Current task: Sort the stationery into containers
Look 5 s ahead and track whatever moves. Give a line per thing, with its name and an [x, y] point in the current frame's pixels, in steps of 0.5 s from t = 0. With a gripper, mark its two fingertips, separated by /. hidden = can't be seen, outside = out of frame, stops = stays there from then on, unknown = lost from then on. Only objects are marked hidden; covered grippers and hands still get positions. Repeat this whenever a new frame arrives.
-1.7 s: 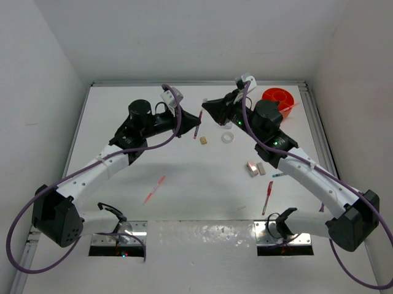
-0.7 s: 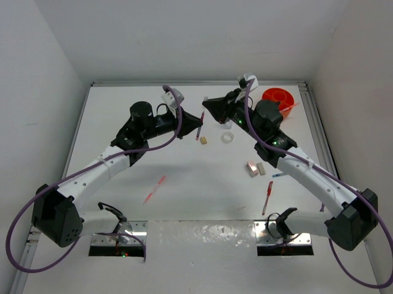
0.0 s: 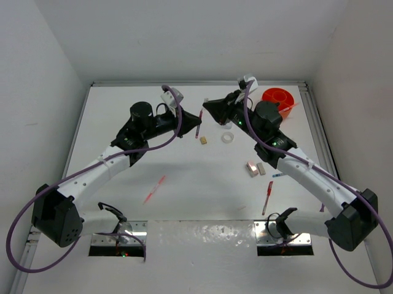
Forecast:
pink highlighter pen: [199, 124] [199, 124] [198, 125] [198, 126] [198, 127] [198, 126] [198, 126] [198, 126] [198, 129] [197, 135] [196, 138]
clear pen cap: [206, 102] [204, 103] [203, 104] [204, 102] [204, 102] [203, 103] [204, 104] [204, 107] [203, 113] [203, 119] [202, 122]
robot's left gripper: [201, 119]/[201, 120] [200, 121]/[201, 122] [200, 121]/[201, 122] [200, 122]/[201, 123] [200, 122]/[201, 123] [200, 122]/[201, 123] [200, 122]/[201, 123] [200, 122]/[201, 123] [200, 122]/[201, 123] [199, 129]/[200, 130] [197, 132]/[198, 132]
robot's right gripper: [205, 102]/[206, 102] [204, 103]/[205, 102] [203, 103]/[205, 103] [203, 102]/[205, 101] [204, 101]/[205, 101] [204, 102]/[205, 101] [204, 105]/[205, 104] [202, 108]/[204, 107] [204, 111]/[205, 111] [202, 120]/[203, 120] [201, 124]/[203, 123]

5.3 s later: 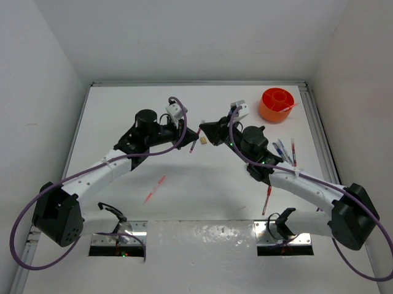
pink highlighter pen: [195, 140] [195, 141] [195, 144] [194, 146] [194, 144] [193, 139] [196, 128] [196, 127] [195, 127] [194, 128] [198, 130]
clear pen cap: [202, 124] [200, 125] [199, 129] [198, 130] [197, 129] [197, 124] [197, 114] [197, 114] [196, 113] [197, 112] [202, 114]
robot's left gripper: [197, 133]/[198, 134] [196, 135]/[197, 136] [195, 137]/[196, 138] [195, 139]/[196, 140] [194, 138]/[194, 139] [194, 134]/[195, 135] [196, 124]/[197, 125] [196, 125]/[197, 126] [196, 125]/[196, 126] [195, 124]/[196, 125] [190, 117]/[201, 129]
robot's right gripper: [201, 125]/[202, 125] [199, 127]/[200, 127] [199, 130]/[200, 130] [196, 132]/[198, 131] [196, 132]/[198, 131] [193, 133]/[198, 131] [199, 143]/[211, 136] [193, 116]/[204, 110] [193, 119]/[197, 116] [194, 118]/[195, 118] [199, 120]/[200, 119]

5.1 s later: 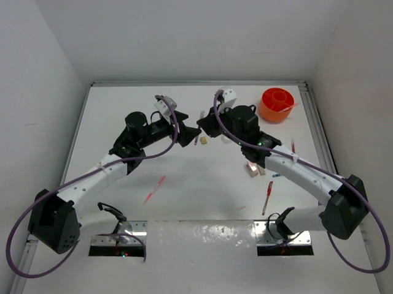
pink highlighter pen: [198, 130] [247, 102] [273, 94] hidden hidden hidden hidden hidden hidden [292, 102] [292, 102]
clear pen cap: [202, 115] hidden hidden hidden hidden hidden hidden hidden [297, 95] stops
robot's left gripper: [189, 116]/[201, 130] [183, 114]/[199, 129] [168, 111]/[186, 121] [169, 105]/[187, 113] [172, 99]/[189, 108] [171, 99]/[189, 108] [171, 98]/[188, 107] [167, 99]/[185, 108] [147, 143]/[156, 156] [154, 180]/[159, 196] [153, 182]/[157, 192]
robot's right gripper: [199, 120]/[201, 119] [253, 90]/[255, 90] [285, 89]/[287, 90] [293, 92]/[295, 93] [292, 98]/[293, 99] [293, 104]/[294, 105] [290, 105]/[296, 108] [280, 104]/[299, 113] [266, 112]/[288, 118] [247, 151]/[271, 153] [243, 169]/[267, 171]

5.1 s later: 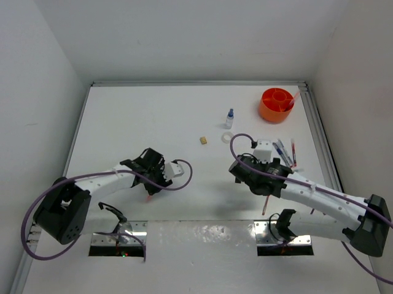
orange highlighter pen: [157, 189] [160, 177] [163, 165] [166, 159] [165, 154] [164, 153] [162, 152] [159, 152] [157, 151] [157, 151] [163, 152]
robot's left gripper: [155, 183]/[158, 190] [160, 184]/[161, 185] [166, 163]/[167, 164] [170, 155]/[171, 156] [168, 152]/[169, 153] [166, 150]/[167, 151] [165, 149]/[166, 150] [161, 149]/[162, 150] [158, 148]/[160, 149] [158, 148]/[160, 149] [163, 151]/[164, 152]
robot's right gripper: [244, 173]/[267, 175] [242, 184]/[263, 187] [243, 193]/[251, 198] [243, 199]/[250, 205] [240, 205]/[246, 210] [239, 205]/[242, 208] [241, 203]/[244, 206] [249, 200]/[253, 203] [248, 200]/[252, 201] [244, 199]/[245, 199] [230, 170]/[230, 170]

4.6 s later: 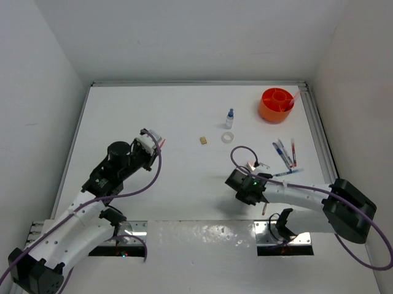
orange highlighter pen: [157, 151] [166, 153] [182, 141] [193, 142] [197, 142] [196, 140] [195, 140] [195, 139] [194, 140] [195, 145] [196, 148]
clear orange-tinted pen cap: hidden hidden [216, 104] [208, 109] [202, 112] [198, 115] [196, 117] [195, 120] [196, 123] [198, 129] [197, 133]
robot's left gripper: [159, 148]/[160, 149] [166, 152]/[167, 153] [187, 130]/[188, 131] [197, 135]/[198, 136] [199, 136]/[200, 137] [197, 136]/[198, 137] [196, 135]/[197, 136] [196, 133]/[196, 134] [195, 134]/[196, 135] [195, 136]/[196, 137] [197, 138]/[198, 139]
robot's right gripper: [243, 198]/[243, 198] [224, 140]/[224, 140] [218, 92]/[218, 92] [207, 104]/[208, 104] [203, 105]/[203, 105] [200, 107]/[200, 107] [196, 110]/[197, 110] [195, 114]/[196, 114] [196, 117]/[196, 117] [196, 124]/[196, 124] [198, 127]/[198, 127]

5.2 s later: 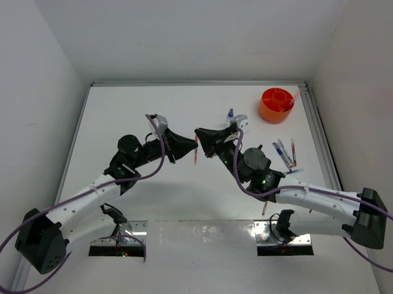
orange highlighter pen: [196, 149] [193, 154] [192, 151] [189, 142] [189, 141] [188, 140] [188, 135] [214, 120] [256, 98] hidden hidden
clear orange-tinted pen cap: [196, 134] [195, 140] [194, 138] [189, 129] [190, 128] [189, 126] [189, 123] [192, 121] hidden hidden hidden
robot's left gripper: [196, 140]/[197, 141] [194, 145]/[194, 146] [191, 143]/[192, 144] [189, 137]/[190, 138] [189, 137]/[190, 138] [189, 135]/[190, 136] [188, 132]/[189, 133] [177, 121]/[194, 137] [166, 109]/[185, 119] [168, 101]/[186, 109] [168, 101]/[185, 108]
robot's right gripper: [196, 131]/[196, 130] [195, 137]/[196, 137] [188, 144]/[193, 141] [195, 142]/[211, 131] [188, 132]/[197, 127] [186, 125]/[193, 122] [187, 126]/[188, 126] [207, 111]/[207, 111] [274, 82]/[274, 82] [297, 88]/[298, 88] [300, 84]/[300, 85]

